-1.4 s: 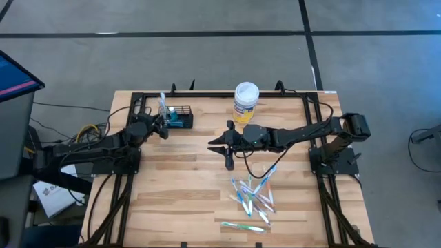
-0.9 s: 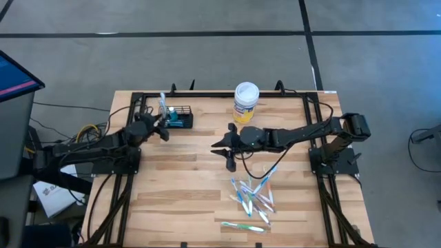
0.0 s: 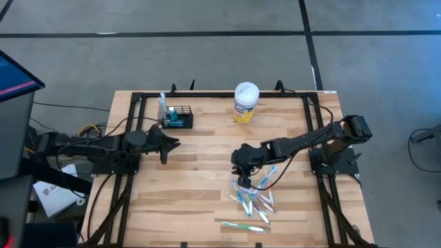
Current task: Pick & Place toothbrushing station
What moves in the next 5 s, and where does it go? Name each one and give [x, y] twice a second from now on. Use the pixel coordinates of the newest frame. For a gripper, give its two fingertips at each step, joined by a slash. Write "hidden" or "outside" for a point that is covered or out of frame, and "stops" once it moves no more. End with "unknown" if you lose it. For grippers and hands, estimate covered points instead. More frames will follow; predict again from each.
pale pink toothbrush: [257, 193] [257, 193] [257, 193] [257, 193] [257, 193] [257, 193] [257, 192] [258, 186] [248, 174] [230, 165] [212, 155]
blue and white toothbrush: [265, 180] [265, 180] [265, 180] [264, 180] [264, 180] [263, 180] [264, 180] [260, 181] [258, 171] [262, 163] [260, 164]
orange and white toothbrush: [269, 187] [269, 187] [269, 187] [269, 186] [269, 186] [269, 185] [267, 185] [262, 189] [257, 192] stops
robot's left gripper: [179, 140]/[180, 144] [186, 151]/[186, 155] [192, 154]/[192, 157] [192, 155]/[193, 158] [192, 156]/[192, 159] [192, 156]/[192, 159] [192, 156]/[192, 159] [192, 156]/[192, 159] [192, 155]/[192, 158] [191, 149]/[191, 153] [189, 148]/[189, 151]
robot's right gripper: [232, 173]/[233, 169] [250, 183]/[250, 179] [267, 179]/[268, 176] [269, 184]/[271, 181] [270, 192]/[272, 188] [268, 193]/[270, 190] [270, 193]/[272, 190] [268, 190]/[268, 190] [258, 181]/[258, 181] [238, 172]/[238, 172] [220, 161]/[220, 161]

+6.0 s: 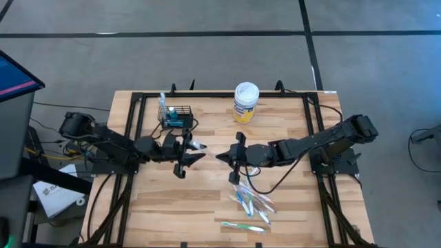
pale pink toothbrush: [207, 152] [206, 152] [199, 148] [185, 136] [174, 120] [164, 112] [160, 107] [155, 105] [156, 101] [157, 101] [159, 105]
robot's left gripper: [207, 147]/[206, 154] [206, 150]/[206, 151] [199, 147]/[199, 147] [185, 133]/[185, 134] [170, 114]/[170, 114] [162, 104]/[163, 104] [160, 101]/[160, 102] [153, 99]/[153, 99] [156, 94]/[156, 94] [159, 95]/[159, 95] [161, 100]/[161, 100]
robot's right gripper: [216, 157]/[216, 157] [216, 156]/[216, 156] [217, 153]/[217, 153] [216, 148]/[217, 144] stops

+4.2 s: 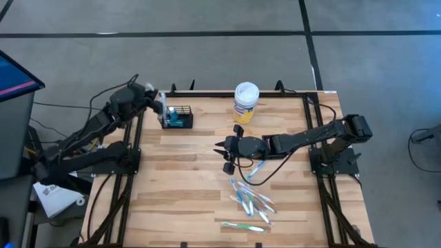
pale pink toothbrush: [156, 99] [158, 103] [160, 107] [161, 110] stops
robot's left gripper: [156, 90]/[157, 90] [159, 95]/[160, 95] [161, 101]/[162, 101] [160, 104]/[162, 104] [158, 103]/[163, 104] [156, 103]/[162, 106] [153, 103]/[159, 106] [157, 105]/[162, 108] [158, 113]/[163, 116] [175, 134]/[176, 137] [186, 150]/[186, 153]
robot's right gripper: [214, 149]/[215, 145] [214, 149]/[215, 144] [214, 149]/[215, 144] [214, 149]/[215, 144] [214, 149]/[215, 145] [214, 149]/[215, 145] [214, 149]/[216, 145] [215, 149]/[216, 145] [215, 149]/[216, 145] [228, 162]/[228, 158] [251, 171]/[252, 167]

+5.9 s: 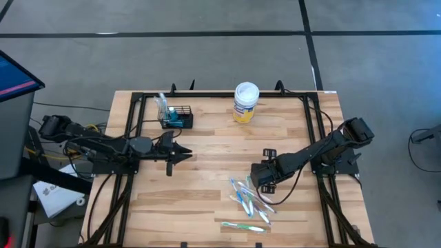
blue and white toothbrush: [260, 164] [260, 164] [260, 164] [259, 164] [258, 165] [256, 162] [252, 165] stops
robot's right gripper: [261, 173]/[262, 169] [259, 169]/[260, 165] [259, 170]/[259, 166] [260, 170]/[260, 166] [259, 168]/[259, 165] [258, 167]/[258, 165] [250, 166]/[250, 166] [258, 159]/[258, 159] [261, 156]/[261, 156] [269, 156]/[270, 155] [269, 150]/[273, 147]

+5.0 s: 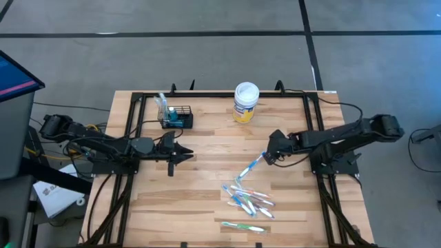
blue and white toothbrush: [252, 165] [253, 166] [254, 167] [254, 168] [253, 168] [252, 168] [248, 165] [242, 158] [238, 154] [234, 152] [232, 152]
robot's left gripper: [193, 152]/[193, 155] [193, 152]/[193, 155] [193, 152]/[193, 155] [193, 152]/[193, 155] [193, 152]/[193, 155] [193, 152]/[193, 155] [193, 152]/[193, 155] [194, 152]/[194, 156] [198, 155]/[198, 158] [212, 152]/[212, 155] [226, 148]/[225, 156]
robot's right gripper: [269, 150]/[273, 147] [265, 152]/[269, 149] [258, 153]/[261, 150] [258, 159]/[261, 157] [255, 163]/[258, 161] [253, 162]/[253, 162] [248, 157]/[248, 157] [244, 154]/[244, 154] [237, 150]/[237, 150] stops

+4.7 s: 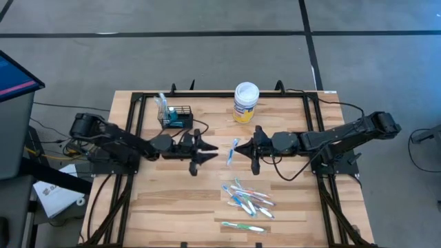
blue and white toothbrush: [232, 152] [233, 152] [233, 152] [232, 152] [232, 152] [232, 152] [218, 142] [197, 128] [183, 119] [171, 113] [163, 110]
robot's left gripper: [218, 148]/[218, 154] [229, 150]/[228, 159] [231, 148]/[231, 155] [231, 146]/[231, 153] [233, 147]/[233, 152] [233, 152]/[233, 152] [220, 143]/[220, 143] [195, 127]/[195, 127] [182, 118]/[183, 118] [170, 112]/[170, 112] [161, 107]/[161, 107]

